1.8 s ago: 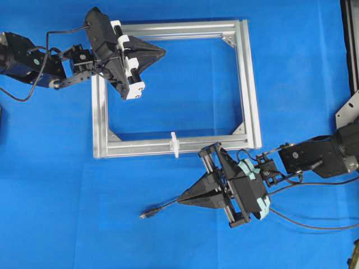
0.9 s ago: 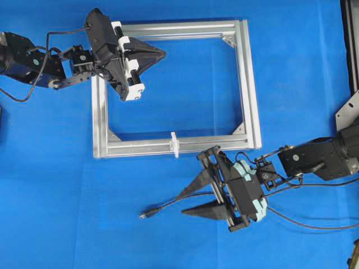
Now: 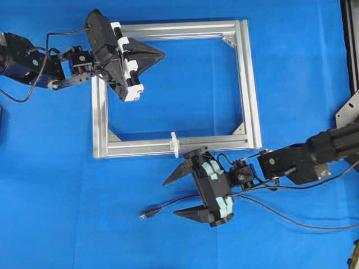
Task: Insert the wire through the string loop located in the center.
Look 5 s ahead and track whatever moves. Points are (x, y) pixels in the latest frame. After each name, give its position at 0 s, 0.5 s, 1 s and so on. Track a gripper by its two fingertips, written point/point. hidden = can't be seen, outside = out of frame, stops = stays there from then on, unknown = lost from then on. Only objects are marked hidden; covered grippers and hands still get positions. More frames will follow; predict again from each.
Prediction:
black wire with plug: (250, 201) (249, 199) (249, 197) (248, 196) (247, 195) (247, 195) (247, 195) (247, 194) (247, 194) (251, 191) (270, 178)
robot's right gripper: (174, 218)/(164, 184) (172, 215)/(163, 186) (169, 200)/(169, 199) (168, 200)/(168, 199) (169, 198)/(169, 197) (169, 198)/(169, 197) (169, 198)/(169, 197) (169, 198)/(169, 197) (169, 197)/(169, 196) (170, 196)/(170, 195) (207, 180)/(206, 179)

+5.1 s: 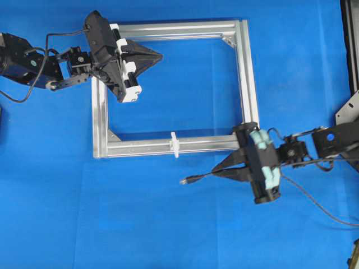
black wire with plug: (276, 174) (279, 169) (278, 152) (277, 151) (277, 151) (277, 151) (276, 151) (276, 151) (266, 155) (253, 161) (253, 161)
robot's left gripper: (159, 59)/(160, 61) (158, 60)/(159, 62) (157, 60)/(157, 63) (157, 60)/(157, 63) (157, 60)/(157, 63) (157, 60)/(157, 63) (157, 60)/(157, 63) (157, 60)/(157, 63) (157, 60)/(157, 63) (157, 60)/(157, 63) (154, 78)/(155, 80)
robot's right gripper: (214, 176)/(214, 175) (220, 166)/(220, 165) (216, 141)/(216, 140) (215, 139)/(215, 138) (215, 139)/(215, 138) (215, 139)/(215, 138) (215, 139)/(215, 138) (215, 139)/(215, 138) (195, 141)/(195, 140) (176, 143)/(176, 142) (176, 143)/(176, 142)

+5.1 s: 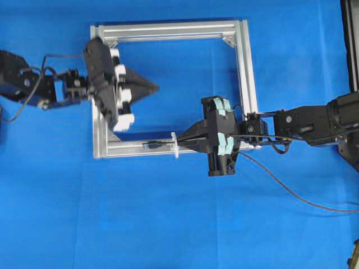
robot's left gripper: (155, 92)/(155, 94) (154, 139)/(154, 141) (154, 142)/(154, 145) (155, 125)/(153, 162) (154, 126)/(153, 163) (153, 128)/(153, 164) (154, 129)/(153, 164) (154, 129)/(153, 164) (153, 134)/(152, 160) (153, 144)/(153, 149) (154, 144)/(153, 149)
robot's right gripper: (176, 143)/(176, 142) (176, 143)/(176, 142) (176, 143)/(176, 142) (176, 143)/(176, 142) (176, 143)/(176, 142) (176, 143)/(176, 142) (176, 143)/(176, 142) (176, 143)/(176, 142) (176, 143)/(176, 142) (176, 143)/(176, 142) (177, 157)/(176, 130)

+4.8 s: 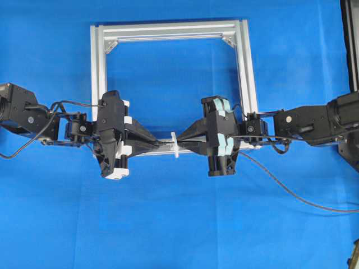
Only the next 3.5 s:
black wire with plug: (253, 161) (253, 161) (244, 164) (222, 171) (209, 175) (211, 177) (215, 179) (215, 179)
robot's left gripper: (154, 144)/(153, 149) (154, 144)/(153, 149) (143, 143)/(143, 148) (96, 135)/(96, 141) (71, 138)/(70, 143) (75, 134)/(73, 151) (76, 125)/(72, 159) (84, 120)/(80, 156)
robot's right gripper: (176, 146)/(176, 139) (177, 162)/(177, 124) (177, 162)/(177, 124) (177, 162)/(177, 124) (178, 162)/(178, 124) (178, 162)/(178, 124) (178, 162)/(178, 124) (182, 160)/(181, 120)

